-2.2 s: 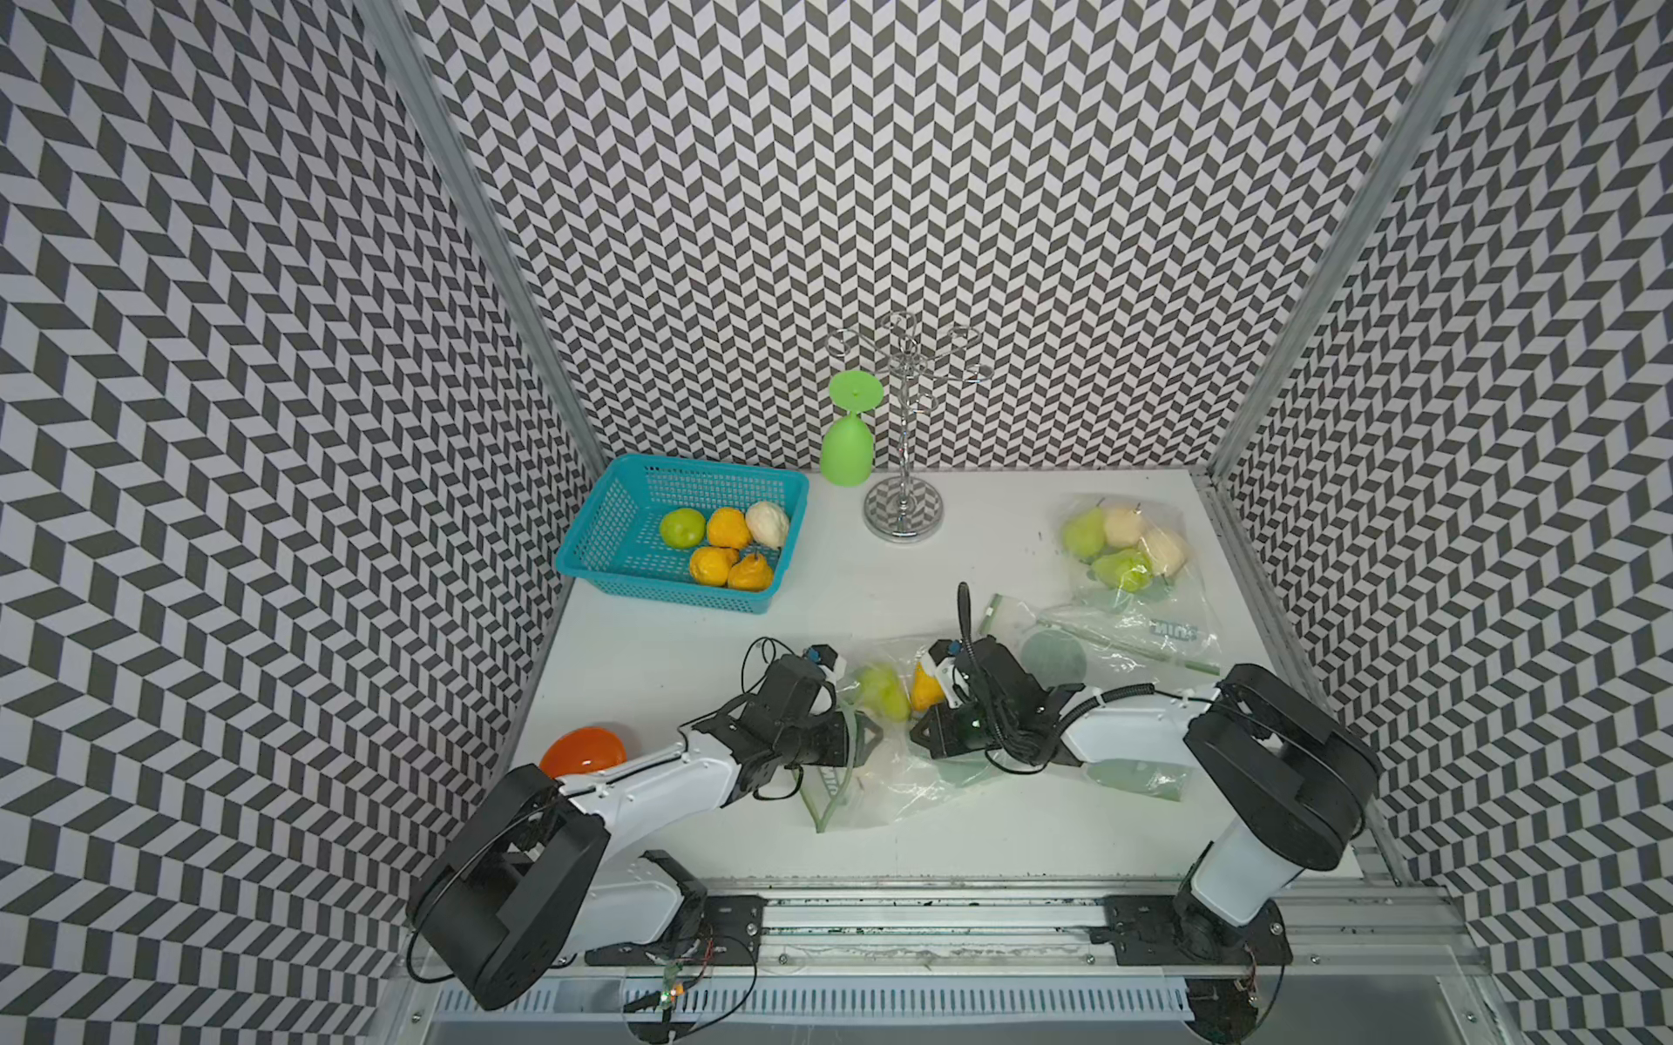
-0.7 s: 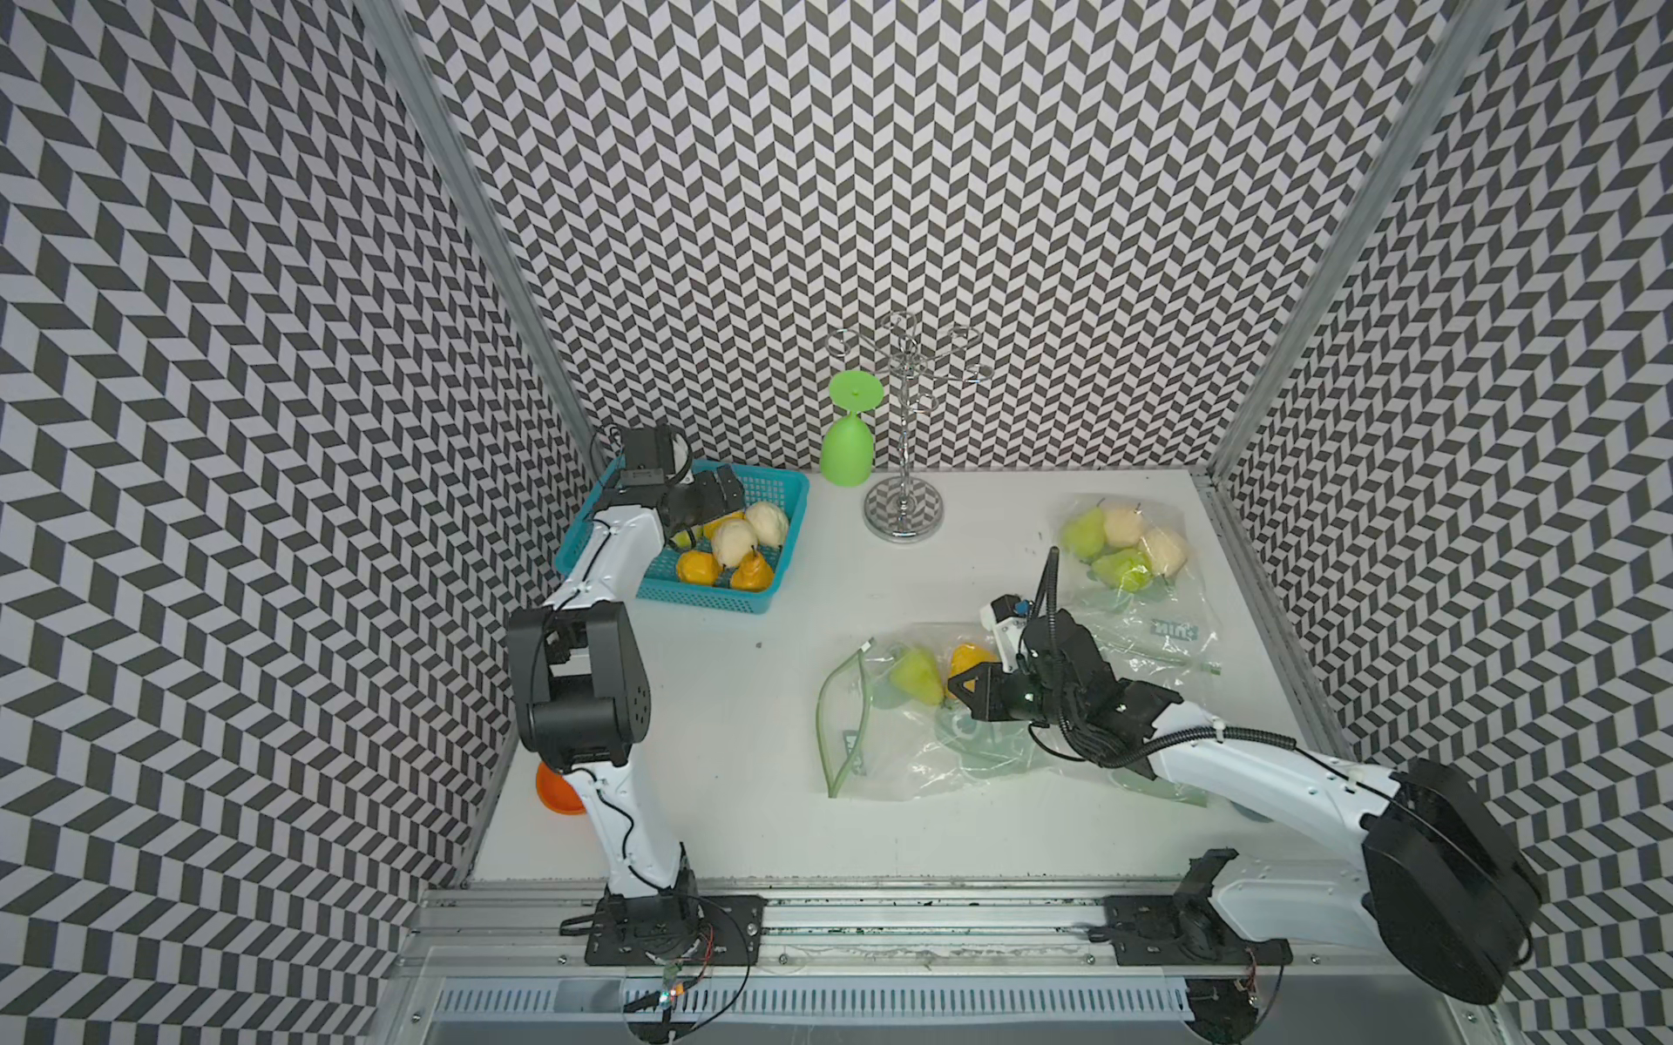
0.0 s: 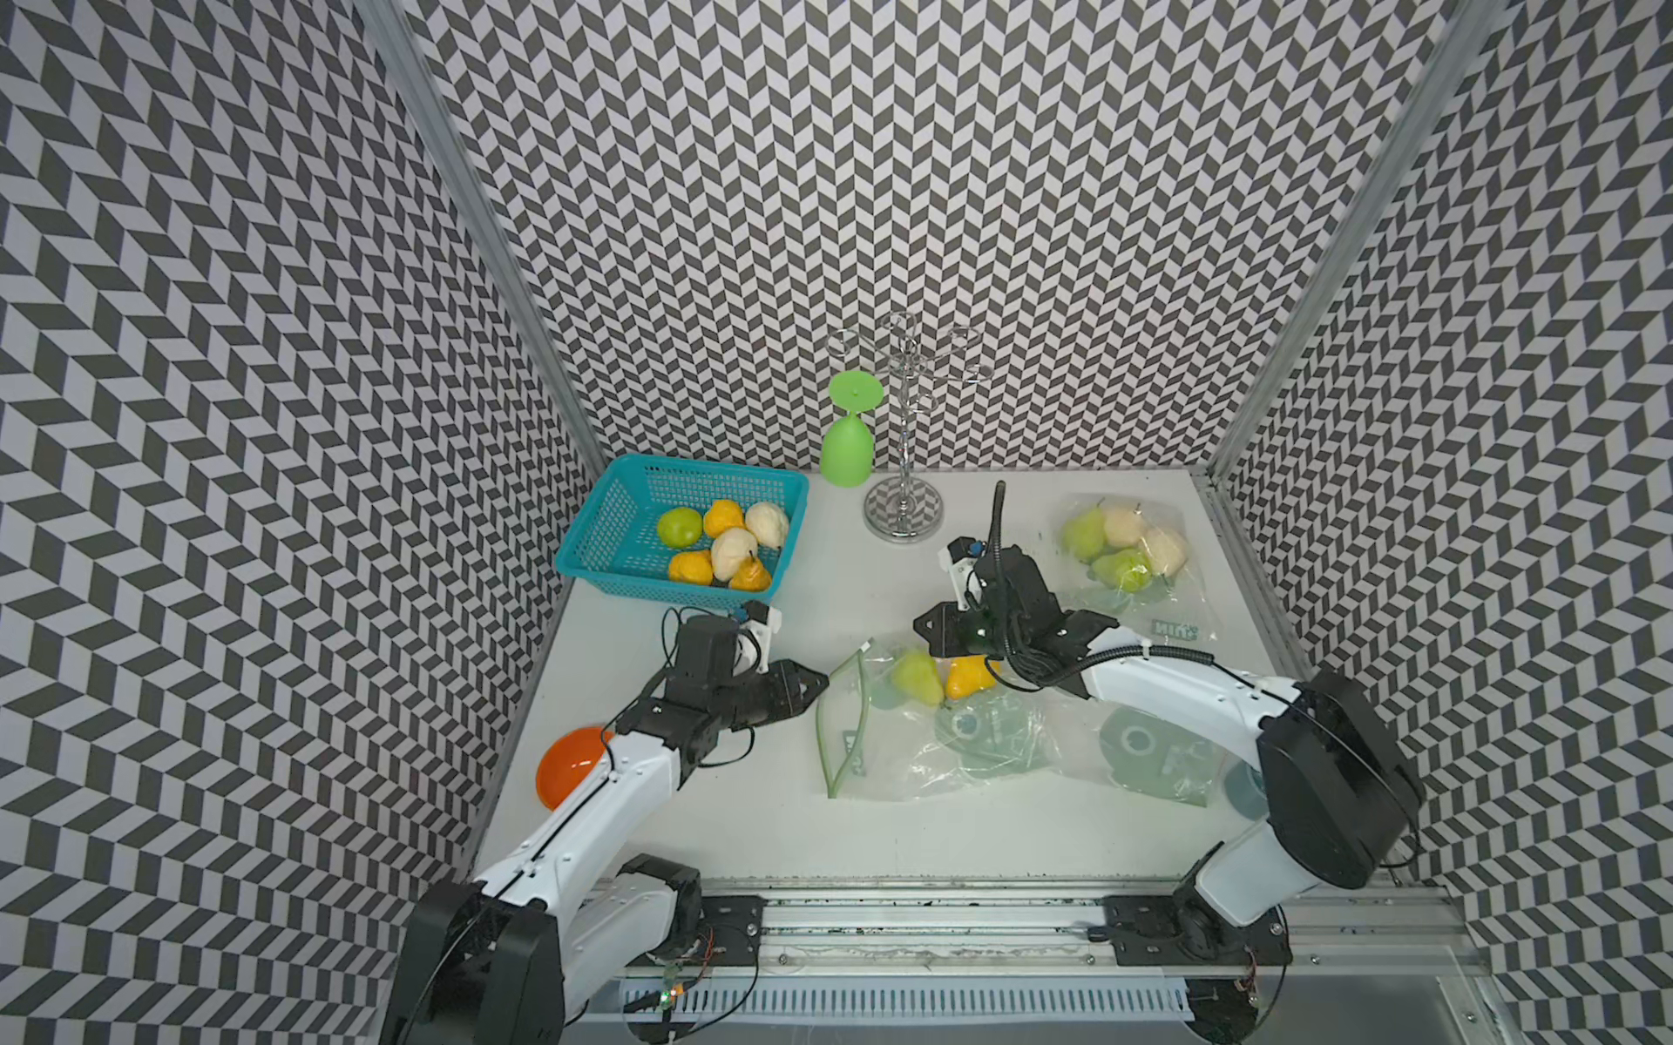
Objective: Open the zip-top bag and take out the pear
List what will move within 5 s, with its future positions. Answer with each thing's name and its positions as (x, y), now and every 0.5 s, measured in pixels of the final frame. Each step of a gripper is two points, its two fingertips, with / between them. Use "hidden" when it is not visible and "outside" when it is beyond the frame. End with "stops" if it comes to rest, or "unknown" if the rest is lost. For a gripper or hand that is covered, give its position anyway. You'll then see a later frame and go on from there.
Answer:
green pear: (915, 674) (915, 679) (915, 693) (902, 719) (888, 748) (900, 754) (900, 746) (880, 706) (794, 620) (698, 525) (687, 538)
yellow pear: (967, 674) (965, 679) hidden hidden (924, 681) (928, 677) (931, 675) (948, 668) hidden hidden (959, 671)
robot's left gripper: (816, 683)/(826, 679) (862, 726)/(873, 723) (866, 734)/(900, 725) (859, 731)/(902, 720) (862, 726)/(899, 718) (868, 737)/(908, 733) (887, 762)/(920, 764) (865, 705)/(895, 705) (747, 571)/(779, 559) (671, 505)/(710, 482) (677, 509)/(717, 488)
robot's right gripper: (916, 623)/(918, 623) (914, 644)/(917, 644) (920, 669)/(922, 669) (900, 681)/(902, 681) (889, 712)/(891, 711) (908, 706)/(910, 706) (910, 707)/(912, 707) (928, 696)/(931, 697) (933, 689)/(939, 689) (924, 663)/(941, 664) (967, 666)/(984, 669)

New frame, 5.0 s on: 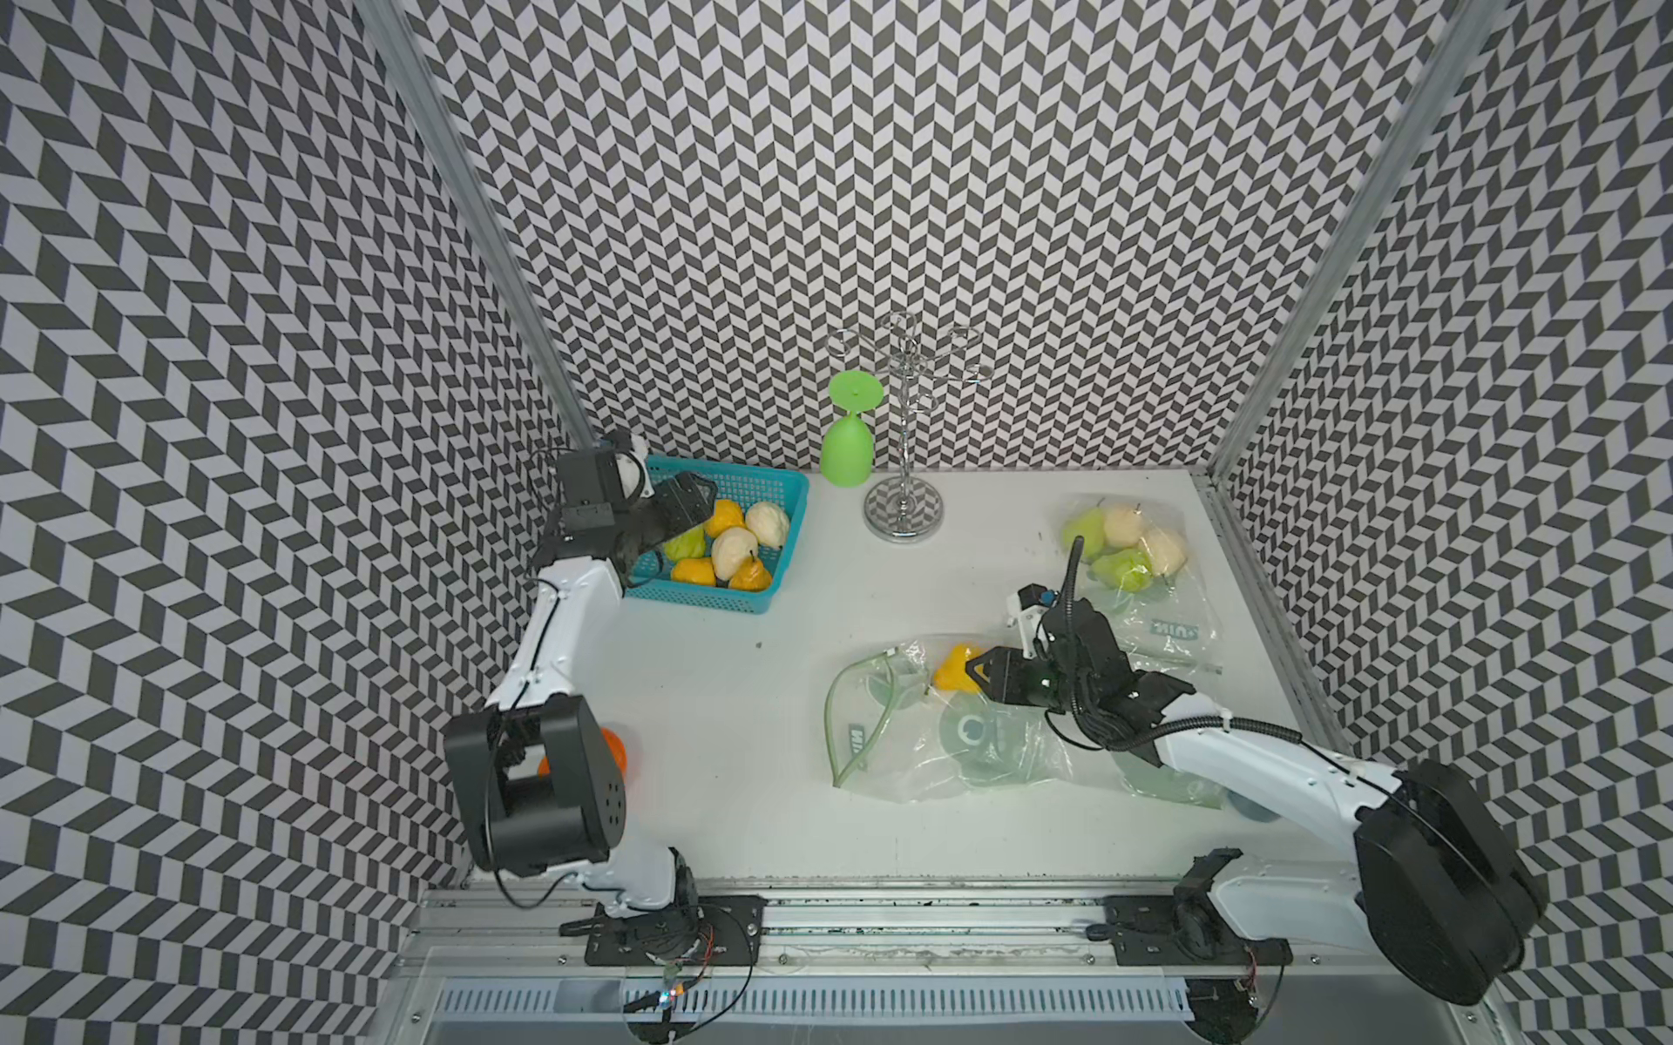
yellow pear: (959, 671) (962, 671) (955, 674) (948, 676) (942, 679) (941, 687) (941, 695) (925, 705) (907, 713) (905, 712) (855, 682)
robot's left gripper: (677, 510)/(717, 488) (825, 670)/(835, 666) (884, 733)/(891, 731) (895, 751)/(908, 749) (874, 728)/(909, 720) (882, 721)/(900, 717) (877, 723)/(914, 718) (882, 730)/(922, 726) (880, 723)/(924, 721) (885, 714)/(912, 715) (844, 697)/(863, 695)
robot's right gripper: (967, 666)/(984, 669) (971, 642)/(986, 644) (970, 650)/(980, 651) (968, 651)/(974, 652) (953, 658)/(962, 658) (962, 677)/(978, 678) (965, 678)/(975, 679) (949, 709)/(952, 709) (924, 723)/(926, 722) (927, 720)/(930, 719) (943, 701)/(945, 701)

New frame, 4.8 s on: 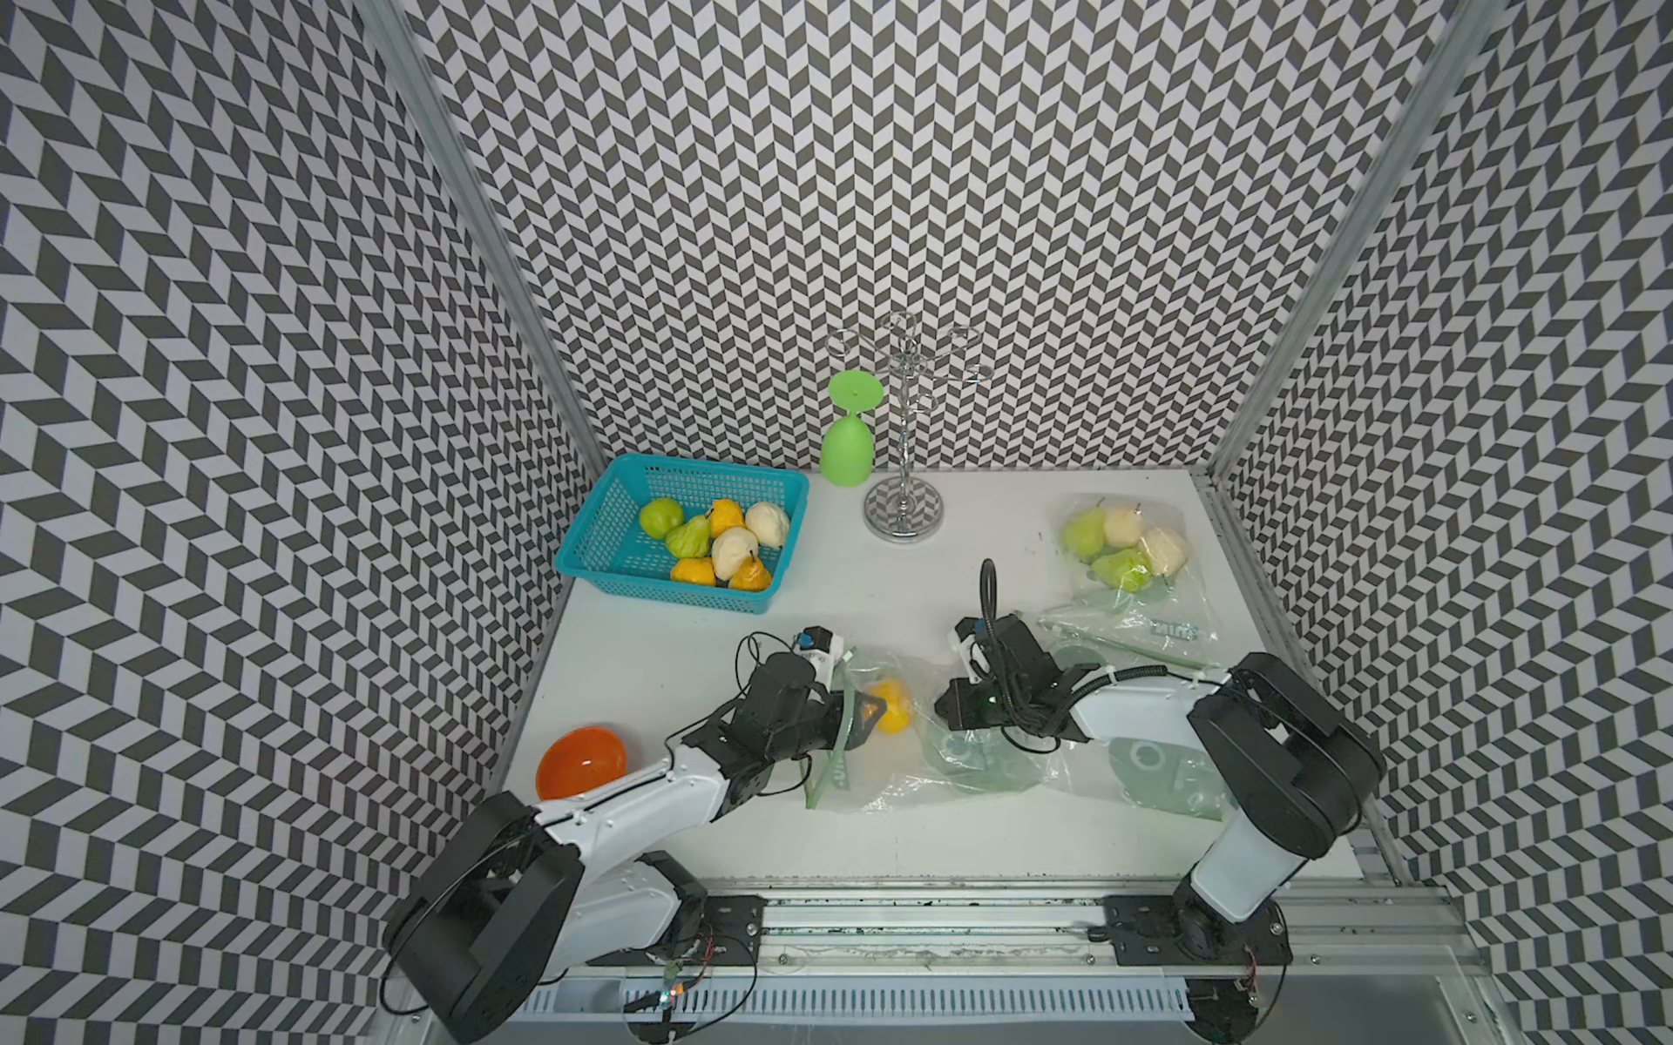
yellow pear: (884, 705) (813, 648) (737, 550) (655, 530) (647, 548) (643, 546) (633, 549) stops
clear zip-top bag with green print: (923, 729) (904, 698) (917, 717) stops
clear zip-top bag of green and cream pears: (1129, 580) (1129, 580) (1129, 580) (1129, 580) (1129, 580) (1129, 580) (1121, 572) (1108, 525) (1060, 560) (1015, 585) (989, 605)
robot's left gripper: (864, 706)/(883, 706) (794, 654)/(814, 650) (714, 563)/(734, 556) (622, 537)/(660, 515) (684, 484)/(731, 465) (835, 577)/(875, 572) (841, 581)/(878, 577) (849, 589)/(884, 588) (867, 554)/(913, 598) (828, 543)/(882, 610) (849, 590)/(882, 660)
robot's right gripper: (939, 707)/(941, 707) (952, 688)/(954, 689) (959, 673)/(964, 674) (967, 633)/(1002, 637) (1113, 580)/(1158, 607) (1199, 615)/(1241, 652) (1177, 608)/(1185, 617) (1165, 523)/(1166, 524) (1106, 510)/(1107, 511) (1057, 518)/(1057, 518) (1037, 559)/(1037, 560)

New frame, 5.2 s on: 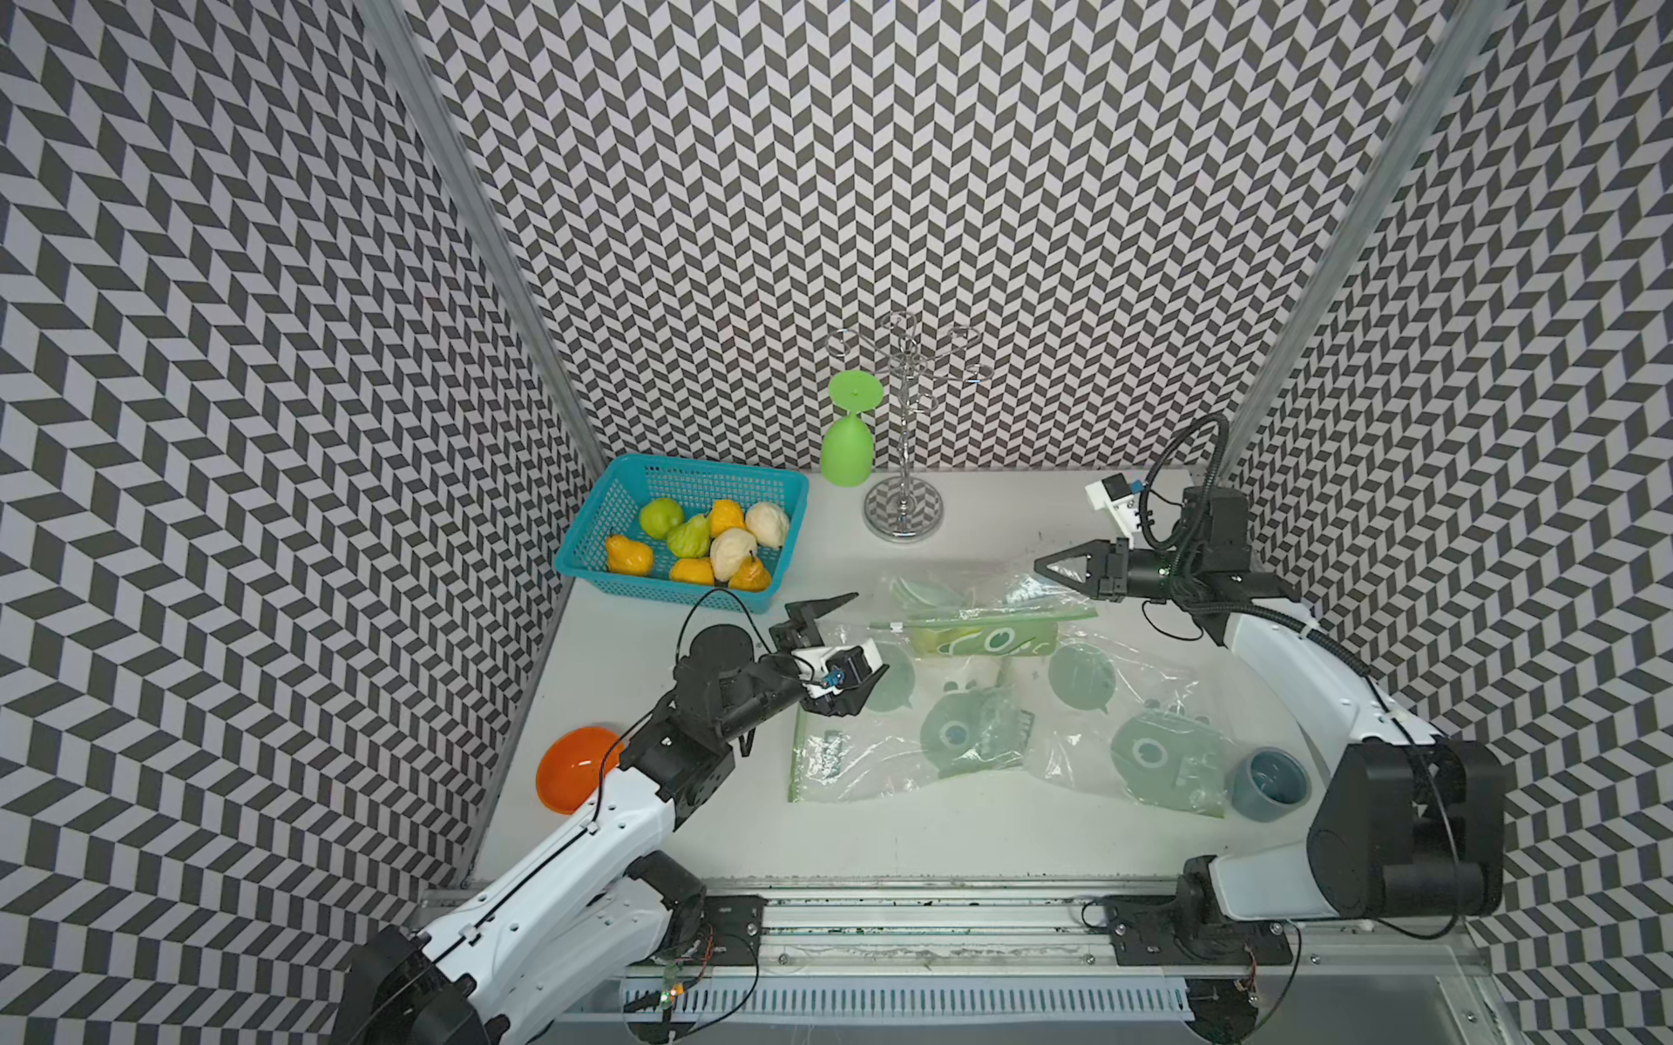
robot's left gripper: (856, 595)/(885, 662) (872, 602)/(887, 642) (880, 613)/(889, 638) (889, 626)/(889, 628) (903, 595)/(904, 597) stops
robot's right gripper: (1035, 565)/(1035, 566) (1034, 566)/(1034, 567) (1033, 567)/(1034, 568) (1034, 567)/(1034, 567) (1022, 533)/(1040, 524) (1017, 517)/(1057, 482) (959, 601)/(980, 555) (926, 610)/(944, 561) (924, 604)/(934, 571) (922, 604)/(928, 583) (923, 599)/(924, 593)

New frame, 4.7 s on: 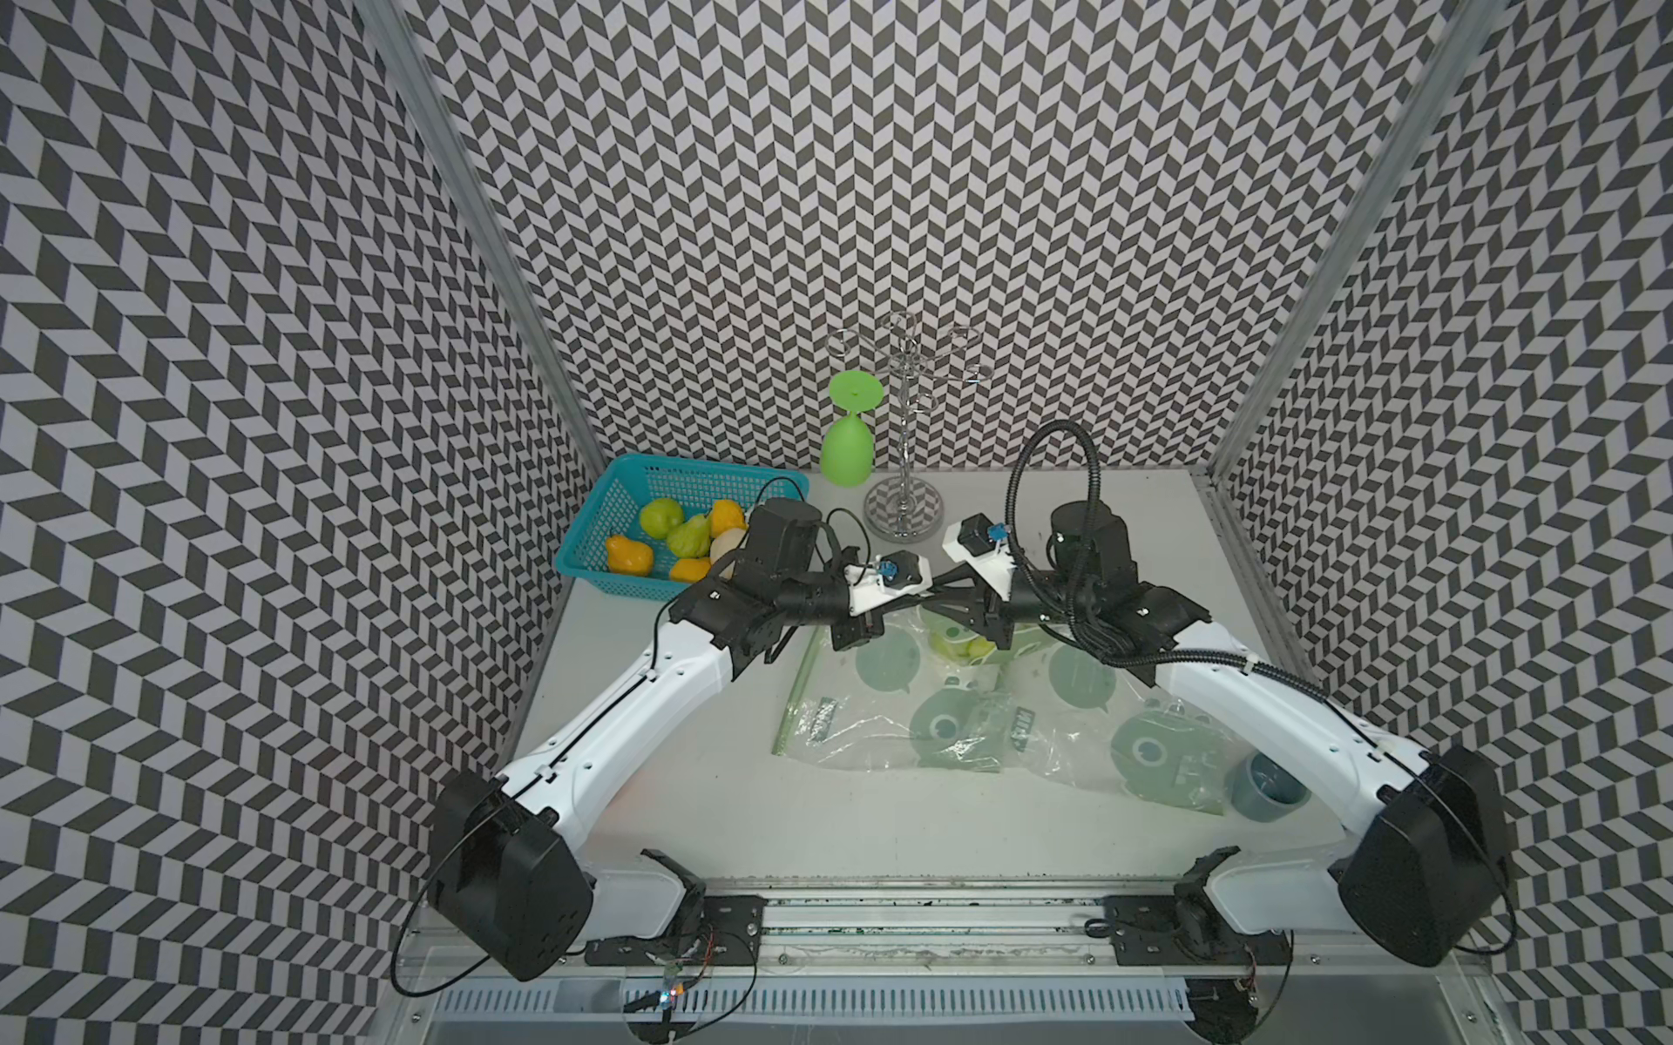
clear zip-top bag with green print: (897, 698) (896, 697) (892, 691) (882, 682) (873, 674) (873, 674) (873, 674) (873, 674) (873, 674) (868, 678) (861, 679)
clear zip-top bag of green and cream pears: (980, 624) (979, 624) (965, 622) (979, 598) (1005, 568) (1036, 537) (997, 587) (987, 604) (979, 606) (960, 629) (945, 645)
robot's left gripper: (917, 599)/(918, 601) (917, 594)/(917, 596) (907, 574)/(908, 576) (892, 523)/(893, 524) (929, 480)/(930, 482) (996, 406)/(997, 408) (952, 545)/(953, 546) (944, 554)/(944, 556) (941, 560)/(942, 561) (909, 548)/(920, 562) (921, 668)/(922, 668)
robot's right gripper: (922, 602)/(926, 587) (923, 598)/(924, 592) (940, 585)/(943, 580) (1051, 556)/(1056, 553) (1107, 540)/(1113, 539) (1161, 514)/(1167, 514) (1011, 637)/(1016, 634) (1008, 586)/(1043, 575) (998, 578)/(1030, 570) (989, 590)/(991, 589) (951, 633)/(953, 632)

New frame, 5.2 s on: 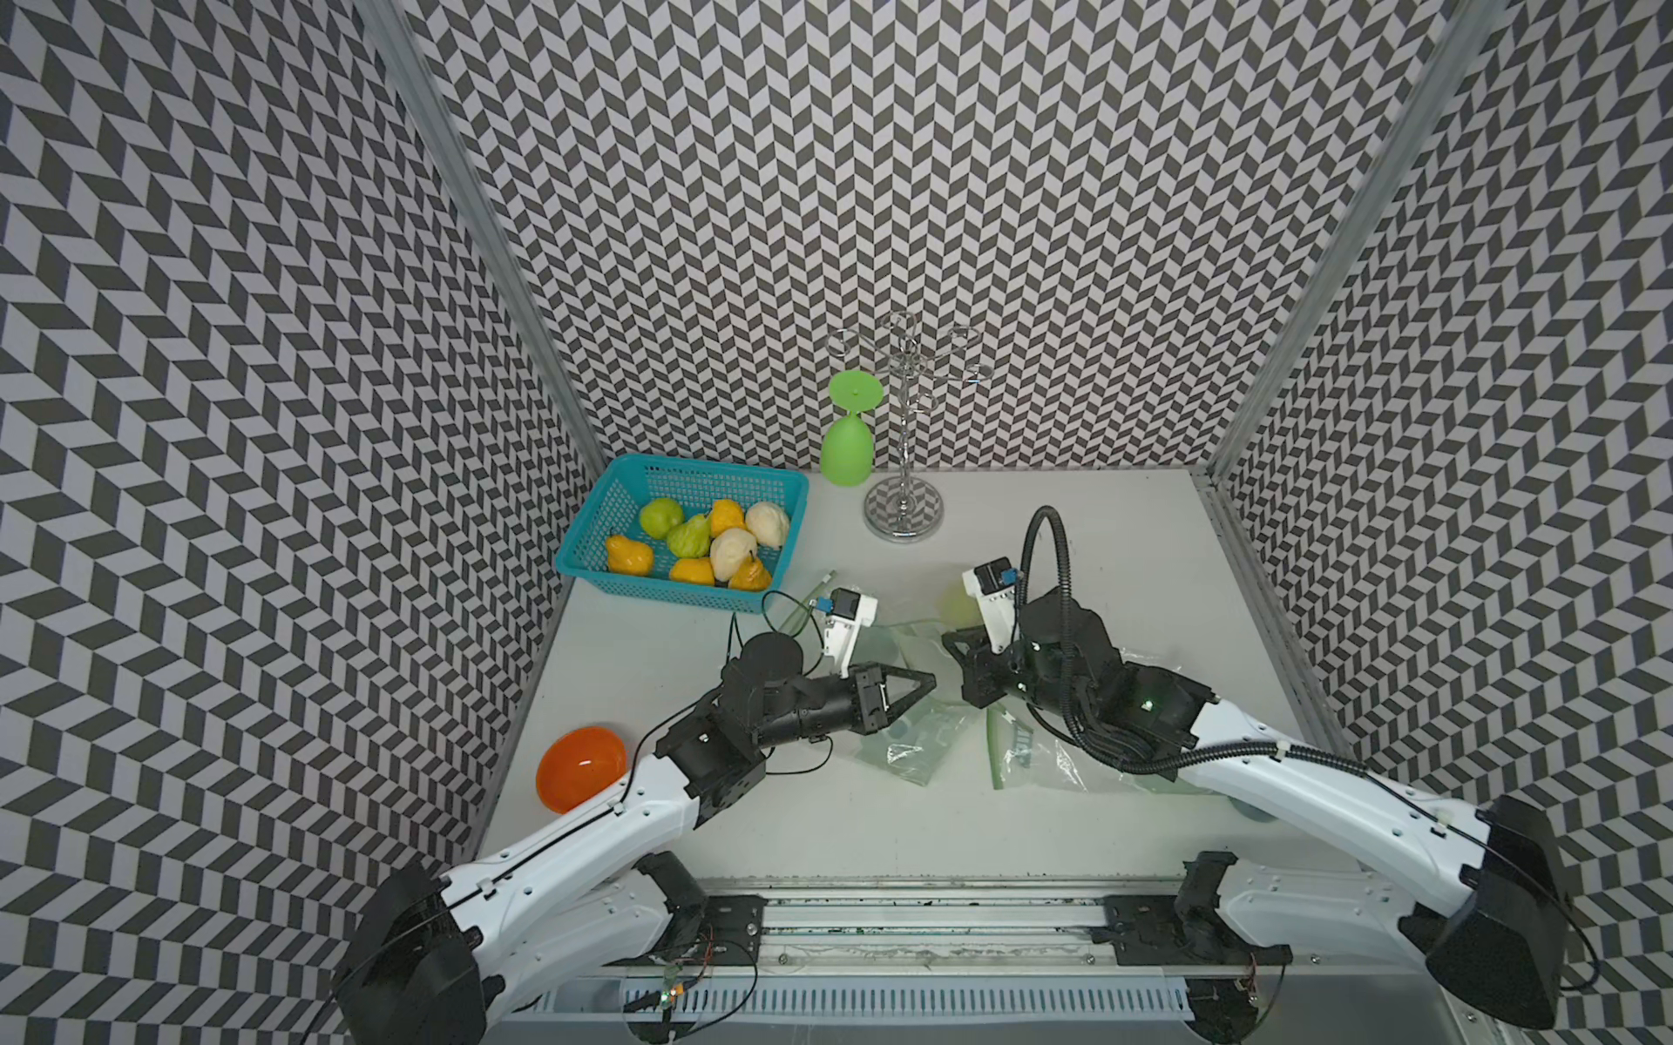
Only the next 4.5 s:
clear zip-top bag with green print: (857, 679) (850, 688) (844, 690) (840, 693) (832, 696) (828, 698) stops
robot's left gripper: (931, 677)/(932, 677) (899, 662)/(900, 662) (859, 663)/(863, 662) (911, 674)/(917, 673) (909, 676)/(912, 675) (899, 681)/(907, 679) (907, 674)/(926, 669) (910, 684)/(938, 678) (907, 687)/(947, 678) (900, 688)/(932, 684)
robot's right gripper: (943, 640)/(945, 639) (921, 651)/(923, 650) (912, 666)/(915, 665) (906, 668)/(909, 666) (897, 683)/(905, 679) (969, 596)/(991, 597) (965, 645)/(975, 645) (959, 651)/(963, 651) (949, 667)/(952, 667) (943, 674)/(945, 674)

